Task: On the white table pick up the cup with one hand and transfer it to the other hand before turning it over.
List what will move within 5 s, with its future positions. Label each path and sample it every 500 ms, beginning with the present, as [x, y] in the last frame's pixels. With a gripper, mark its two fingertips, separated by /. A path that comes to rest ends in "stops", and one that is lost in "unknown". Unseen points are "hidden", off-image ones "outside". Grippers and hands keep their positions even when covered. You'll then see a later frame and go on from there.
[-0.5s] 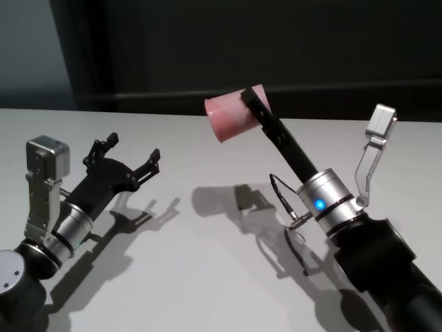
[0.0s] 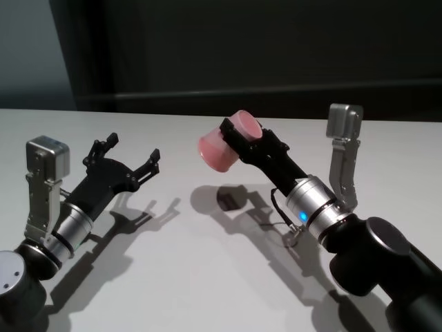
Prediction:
pink plastic cup: [229, 141] [221, 150] [212, 160] [207, 169] [205, 178] [202, 184] [201, 186] [200, 186] [202, 184] stops
robot's right gripper: [222, 120]/[245, 122] [204, 139]/[232, 134] [193, 150]/[221, 139] [190, 156]/[218, 143] [187, 165]/[214, 152] [184, 172]/[211, 158] [182, 173]/[213, 158] [182, 171]/[217, 155] [191, 160]/[226, 145] [217, 152]/[254, 139] [247, 153]/[286, 143]

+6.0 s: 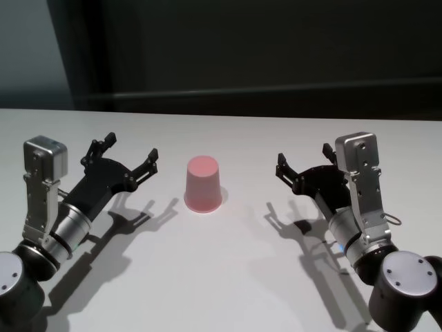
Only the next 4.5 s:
robot's right gripper: [282, 155]/[325, 147] [288, 154]/[331, 147] [293, 153]/[336, 147] stops

